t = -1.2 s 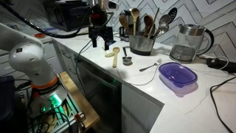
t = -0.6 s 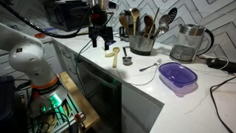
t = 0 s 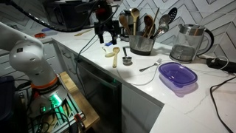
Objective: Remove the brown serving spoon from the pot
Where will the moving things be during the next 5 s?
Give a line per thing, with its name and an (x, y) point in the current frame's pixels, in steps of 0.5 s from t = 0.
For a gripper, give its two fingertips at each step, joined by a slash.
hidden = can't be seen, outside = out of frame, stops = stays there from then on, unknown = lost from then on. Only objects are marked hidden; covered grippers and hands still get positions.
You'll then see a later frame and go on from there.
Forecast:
gripper: (114, 45)/(102, 44) (131, 28)/(117, 29) (143, 6)/(128, 13) outside/(132, 10) outside/(134, 10) outside/(138, 11) (148, 6)/(140, 17) (149, 10)/(144, 19) (149, 12)/(145, 19) (149, 14)/(148, 16) (150, 13)/(149, 14)

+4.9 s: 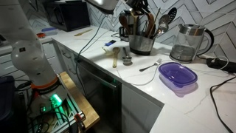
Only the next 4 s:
brown wooden serving spoon: (148, 28) (147, 22) (147, 16) (146, 15) (158, 35) (174, 63) stops
purple-lidded plastic container: (178, 77) (178, 77) (178, 77) (178, 77) (179, 79) (181, 81) stops
gripper: (150, 13)/(148, 15) (151, 5)/(150, 7) outside outside outside outside outside/(142, 1) (147, 6)/(134, 13) (149, 18)/(133, 22)

